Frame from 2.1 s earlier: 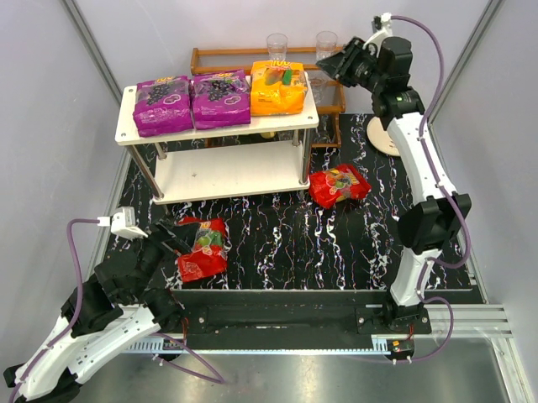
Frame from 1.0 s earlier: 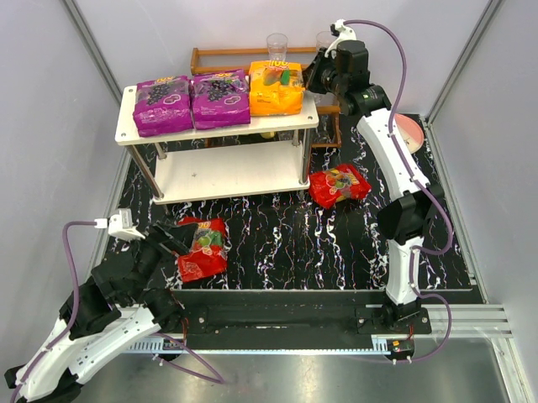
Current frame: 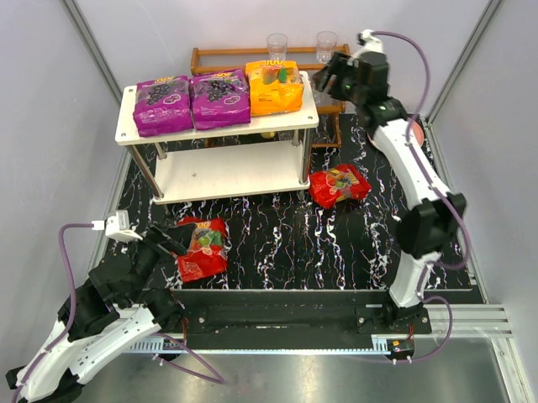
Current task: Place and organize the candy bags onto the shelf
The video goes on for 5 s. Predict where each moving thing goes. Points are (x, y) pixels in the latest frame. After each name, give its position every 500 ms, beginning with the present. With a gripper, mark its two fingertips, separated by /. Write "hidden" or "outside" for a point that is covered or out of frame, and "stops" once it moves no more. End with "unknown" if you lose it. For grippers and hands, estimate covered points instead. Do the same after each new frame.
red candy bag: (339, 186) (338, 186) (337, 186) (336, 192) (312, 230) (310, 239) stops
robot's left gripper: (171, 230)/(192, 223) (171, 229)/(192, 223) (173, 228)/(195, 221) (173, 229)/(195, 222) (176, 227)/(199, 220) (177, 227)/(200, 220) (178, 227)/(200, 220) (181, 226)/(204, 220) stops
robot's right gripper: (315, 78)/(333, 83) (347, 152)/(367, 168) (338, 186)/(353, 206) (341, 197)/(341, 197) (318, 232)/(318, 232) (312, 242)/(329, 242) (328, 222)/(347, 225) (326, 224)/(326, 224) (309, 222)/(309, 222) (302, 227)/(302, 227) (323, 221)/(338, 228)

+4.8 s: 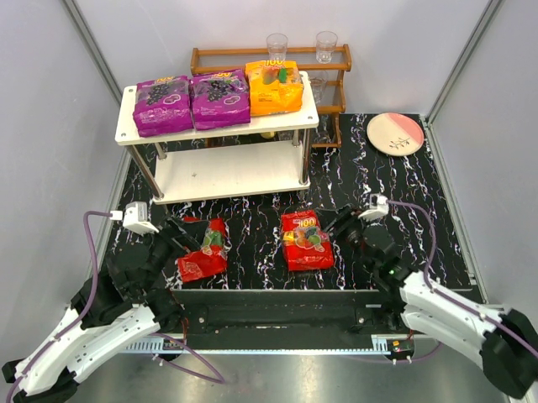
red candy bag: (307, 240) (307, 240) (307, 240) (287, 236) (258, 219) (231, 197) (213, 180) (203, 169) (197, 165) stops
robot's left gripper: (184, 227)/(206, 221) (185, 226)/(208, 221) (187, 226)/(210, 221) (187, 227)/(209, 222) (173, 228)/(194, 222) (164, 230)/(184, 223) (159, 231)/(179, 224) (152, 230)/(171, 223) (150, 230)/(170, 223) stops
robot's right gripper: (315, 211)/(329, 215) (326, 242)/(343, 250) (318, 237)/(334, 245) (303, 230)/(303, 230) (267, 221)/(267, 221) (239, 187)/(239, 187) (220, 174)/(220, 174) (213, 161)/(213, 161) (207, 160)/(207, 160) (204, 162)/(204, 162) (205, 169)/(219, 177)

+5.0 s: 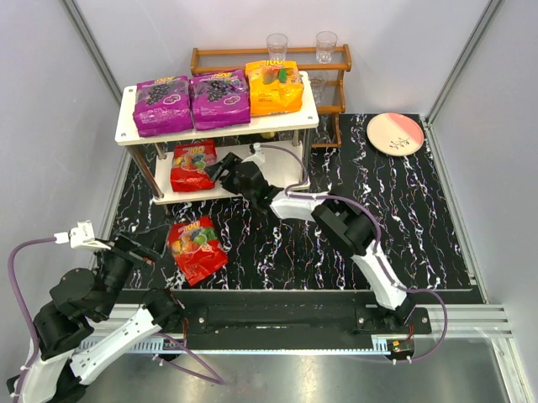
red candy bag: (197, 249) (196, 249) (196, 249) (196, 249) (196, 249) (196, 249) (195, 252) (215, 237) (235, 213) (235, 193) (235, 181)
robot's right gripper: (206, 169)/(221, 178) (212, 203)/(230, 205) (198, 247)/(217, 244) (200, 248)/(220, 244) (201, 247)/(222, 243) (213, 248)/(237, 243) (203, 256)/(216, 253) (231, 241)/(231, 241) (242, 213)/(242, 213) (243, 194)/(243, 194) (238, 177)/(238, 177)

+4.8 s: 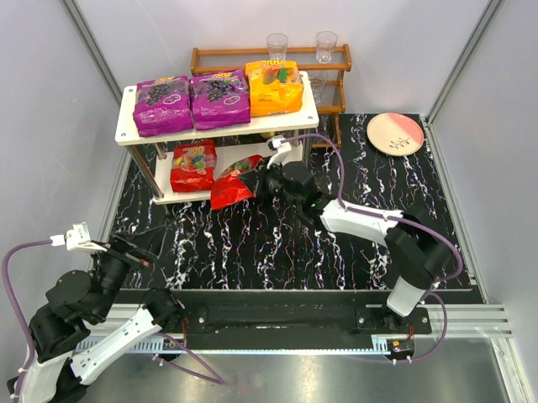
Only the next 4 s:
red candy bag: (235, 182) (237, 178) (238, 174) (238, 170) stops
robot's left gripper: (145, 233)/(163, 226) (143, 233)/(162, 225) (143, 233)/(162, 225) (143, 233)/(162, 225) (143, 233)/(162, 225) (143, 233)/(162, 225) (143, 233)/(161, 225) (157, 229)/(179, 221) (168, 228)/(192, 219)
robot's right gripper: (240, 176)/(240, 176) (238, 176)/(238, 176) (249, 176)/(249, 176) (250, 174)/(250, 174) (249, 170)/(249, 170) (245, 172)/(257, 172) (253, 174)/(274, 174) (278, 206)/(302, 204) (332, 207)/(360, 212)

